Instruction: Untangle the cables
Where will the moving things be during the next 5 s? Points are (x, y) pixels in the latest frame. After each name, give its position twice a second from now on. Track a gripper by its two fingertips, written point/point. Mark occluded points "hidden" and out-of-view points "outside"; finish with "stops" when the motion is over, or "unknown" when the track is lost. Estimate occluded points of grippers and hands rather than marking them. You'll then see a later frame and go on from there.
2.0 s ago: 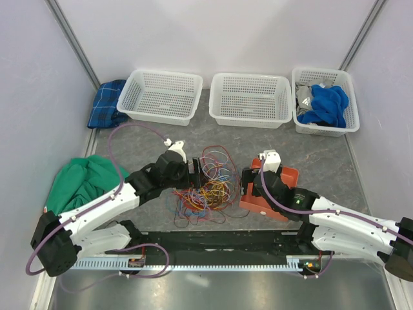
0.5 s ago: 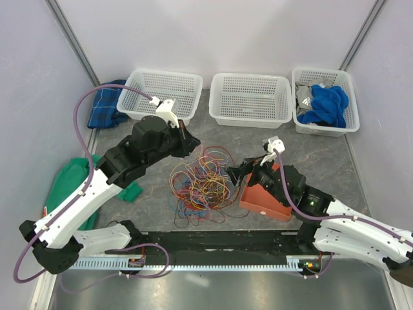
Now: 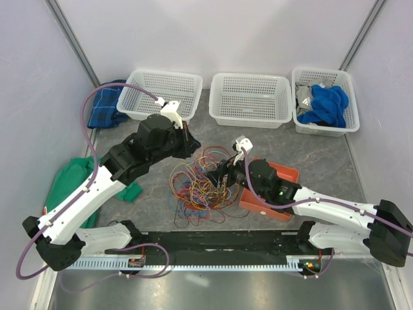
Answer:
yellow cable: (205, 176) (205, 176) (218, 160) (234, 132) (236, 125) (239, 117) (240, 118) (240, 117) (239, 118) (233, 123) (236, 119)
robot's left gripper: (200, 144)/(200, 144) (199, 144)/(199, 144) (172, 146)/(194, 145) (183, 155)/(200, 158) (202, 151)/(218, 156) (213, 157)/(225, 169) (231, 159)/(243, 170) (215, 151)/(232, 165) (233, 162)/(234, 162) (226, 124)/(226, 124) (230, 120)/(230, 120)
robot's right gripper: (205, 172)/(218, 164) (209, 166)/(209, 166) (233, 131)/(233, 131) (246, 117)/(246, 117) (248, 112)/(248, 112) (251, 103)/(251, 103) (249, 106)/(249, 106) (253, 107)/(253, 107) (251, 108)/(251, 108) (249, 132)/(269, 127) (252, 146)/(272, 141)

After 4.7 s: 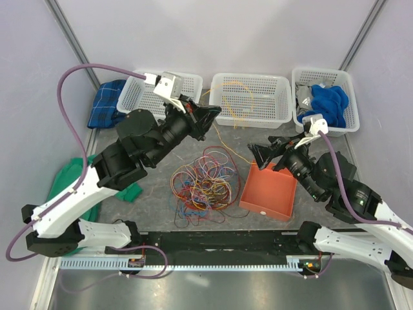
yellow cable: (231, 116) (241, 123) (255, 146) (270, 177) (270, 184) (269, 186) (269, 186) (269, 186) hidden hidden hidden
pink cable: (202, 187) (202, 187) (202, 187) (202, 187) (202, 187) (202, 187) (202, 187) (202, 170) (208, 158) (212, 156) (220, 151)
robot's left gripper: (221, 108)/(221, 108) (230, 128)/(230, 128) (230, 125)/(230, 125) (257, 171)/(257, 171) (249, 168)/(267, 178) (205, 153)/(226, 156) (192, 185)/(205, 185) (199, 160)/(199, 160) (206, 145)/(206, 145) (206, 148)/(206, 148) (190, 148)/(210, 154)
robot's right gripper: (249, 143)/(268, 137) (276, 139)/(300, 143) (310, 134)/(333, 145) (311, 137)/(334, 148) (306, 140)/(329, 150) (273, 150)/(296, 154) (251, 161)/(273, 161) (245, 159)/(266, 160) (223, 162)/(239, 155) (211, 158)/(223, 151) (223, 140)/(223, 140)

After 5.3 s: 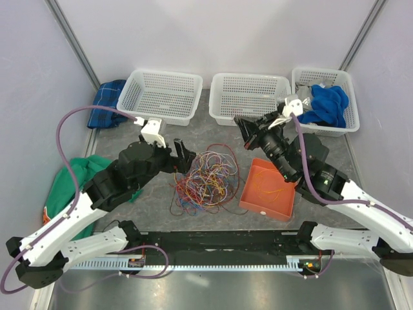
pink cable: (229, 145) (244, 113) (256, 83) (264, 83) (256, 70) (251, 66) (249, 92) (245, 105) stops
dark brown cable: (206, 182) (206, 182) (206, 182) (206, 182) (206, 182) (206, 182) (206, 182) (206, 182) (206, 182) (206, 179) (204, 174)
robot's left gripper: (172, 149)/(195, 153) (178, 154)/(197, 159) (193, 145)/(209, 153) (193, 147)/(209, 153) (182, 174)/(198, 172) (178, 179)/(193, 178) (179, 183)/(196, 181) (175, 182)/(192, 179) (173, 186)/(189, 182) (174, 189)/(191, 184) (168, 180)/(184, 175)
robot's right gripper: (237, 116)/(237, 116) (261, 82)/(261, 82) (281, 43)/(281, 43) (290, 37)/(290, 37) (265, 25)/(265, 25) (274, 12)/(274, 12) (253, 49)/(262, 52) (230, 79)/(251, 82) (214, 167)/(230, 162) (216, 179)/(219, 178) (203, 152)/(203, 152)

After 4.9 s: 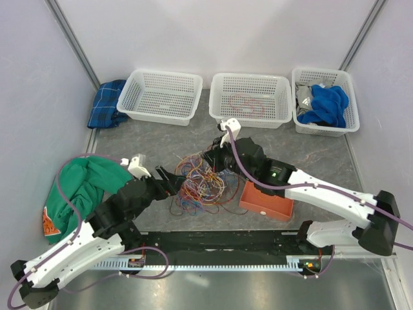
tangle of multicolored cables: (205, 181) (203, 183) (203, 184) (203, 183) (201, 174) (199, 171) (198, 177) (199, 179) (199, 179) (199, 182) (199, 184)
dark brown cable: (205, 174) (202, 172) (201, 173) (201, 173) (197, 158) (194, 147) (191, 135) (188, 112) (158, 110) (173, 114) (184, 122)
robot's left gripper: (169, 181)/(185, 177) (164, 173)/(180, 170) (189, 168)/(199, 173) (203, 159)/(203, 159) (190, 129)/(190, 129) (194, 123)/(194, 123) (184, 99)/(184, 99) (166, 63)/(166, 63) (140, 48)/(140, 48) (163, 62)/(163, 62) (170, 74)/(170, 74)
robot's right gripper: (203, 154)/(203, 154) (197, 153)/(197, 153) (196, 154)/(196, 154) (199, 157)/(200, 157) (213, 159)/(230, 150) (192, 168)/(205, 159) (202, 173)/(202, 173) (200, 179)/(204, 177) (202, 176)/(218, 169) (187, 152)/(202, 143) (177, 138)/(177, 138)

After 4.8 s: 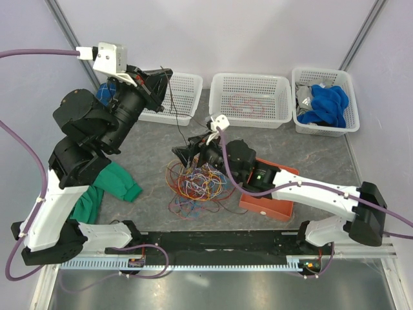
dark brown cable: (182, 118) (186, 129) (201, 144) (204, 148) (203, 148) (204, 146) (207, 142) (215, 126) (241, 100) (226, 92) (202, 83)
robot's left gripper: (171, 69)/(171, 69) (149, 90)/(168, 92) (167, 140)/(189, 141) (180, 126)/(197, 135) (197, 127)/(208, 134) (197, 129)/(197, 129) (197, 130)/(197, 130) (169, 158)/(187, 153) (166, 168)/(185, 160) (165, 165)/(184, 156) (158, 170)/(175, 160)
robot's right gripper: (174, 148)/(189, 139) (185, 131)/(185, 131) (208, 113)/(208, 113) (207, 119)/(207, 119) (206, 121)/(206, 121) (212, 124)/(212, 124) (216, 124)/(216, 124) (244, 81)/(244, 81) (259, 52)/(259, 52) (257, 45)/(257, 45) (220, 32)/(220, 32)

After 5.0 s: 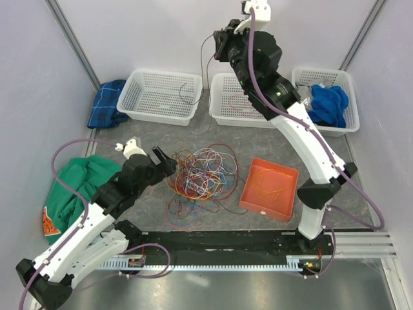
dark brown cable: (201, 83) (202, 103) (207, 120) (203, 131) (201, 137) (199, 142) (196, 136) (194, 111) (188, 74) (180, 58) (163, 68)
robot's left gripper: (157, 171)/(175, 161) (153, 149)/(169, 148) (161, 121)/(180, 140) (188, 108)/(205, 132) (198, 109)/(212, 134) (206, 120)/(211, 127) (204, 124)/(204, 124) (200, 85)/(200, 85) (176, 18)/(176, 18) (161, 10)/(161, 10) (154, 42)/(163, 40)
robot's right gripper: (217, 33)/(217, 33) (204, 70)/(204, 70) (212, 88)/(212, 88) (203, 113)/(203, 113) (200, 117)/(200, 117) (199, 122)/(199, 122) (198, 126)/(211, 119) (219, 129)/(241, 122) (237, 148)/(259, 142) (235, 156)/(256, 152) (235, 156)/(256, 152)

